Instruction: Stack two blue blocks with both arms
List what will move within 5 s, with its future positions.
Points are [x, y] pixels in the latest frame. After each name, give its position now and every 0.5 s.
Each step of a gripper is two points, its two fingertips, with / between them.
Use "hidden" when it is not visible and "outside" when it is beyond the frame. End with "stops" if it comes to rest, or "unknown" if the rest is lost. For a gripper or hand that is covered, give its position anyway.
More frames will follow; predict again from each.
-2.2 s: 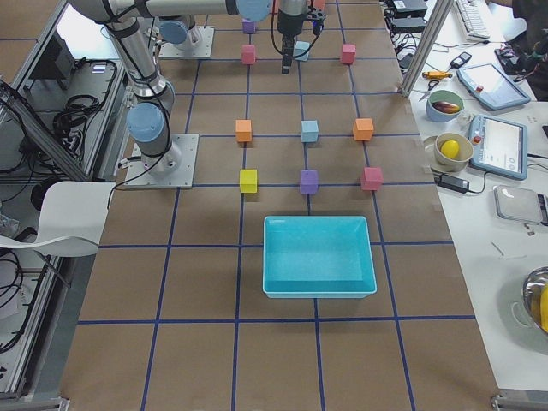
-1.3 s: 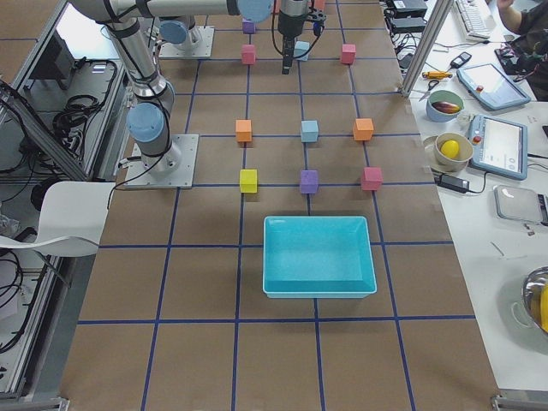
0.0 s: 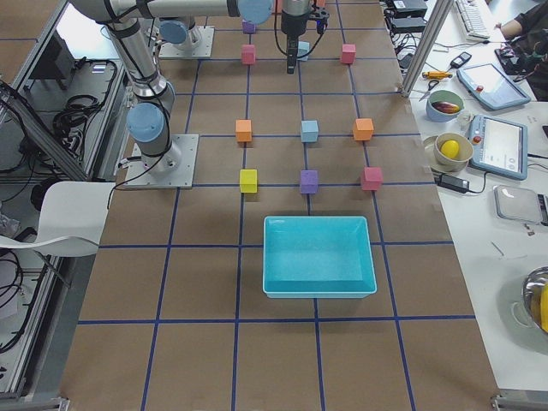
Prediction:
light blue block: [309, 131] [309, 131] [309, 131] [309, 131] [309, 131] [309, 131] [309, 131] [310, 123] [311, 110] [312, 97] [308, 91]
left gripper: [290, 74]/[290, 66] [291, 74]/[291, 66] [300, 87]/[300, 79] [311, 105]/[311, 96] [313, 121]/[313, 112] [312, 127]/[312, 118] [310, 133]/[310, 124] [311, 127]/[311, 117] [312, 113]/[312, 104] [313, 99]/[313, 91] [309, 94]/[309, 86]

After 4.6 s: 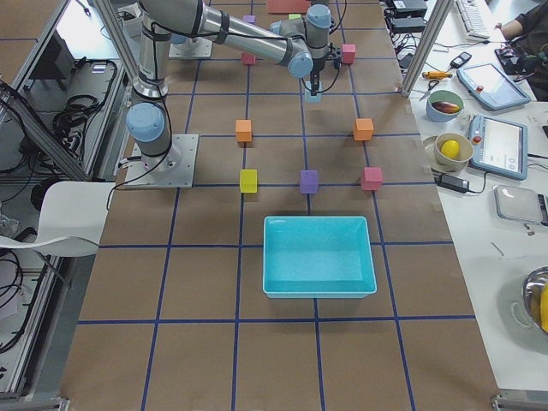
light blue block: [313, 93] [306, 90] stops
light blue block: hidden hidden hidden hidden hidden hidden [304, 62] [304, 65] [304, 70] [304, 75] [304, 76]
left gripper: [313, 96]/[313, 88] [307, 93]/[307, 85] [303, 91]/[303, 83] [304, 92]/[304, 84] [304, 91]/[304, 83] [303, 87]/[303, 79] [302, 84]/[302, 76] [298, 82]/[298, 74] [292, 81]/[292, 73] [286, 79]/[286, 71] [285, 78]/[285, 71]
right gripper: [308, 45]/[308, 38] [308, 47]/[308, 41] [309, 49]/[309, 42] [310, 45]/[310, 38] [311, 47]/[310, 40] [310, 56]/[309, 49] [309, 64]/[309, 57] [309, 70]/[308, 63] [309, 75]/[308, 67] [308, 79]/[307, 72] [304, 72]/[303, 65]

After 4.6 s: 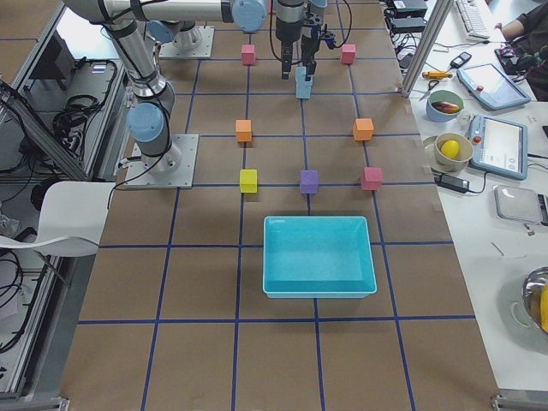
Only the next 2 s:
right gripper: [308, 80]/[307, 73] [302, 69]/[302, 62] [296, 58]/[296, 51] [292, 51]/[292, 44] [291, 50]/[291, 43]

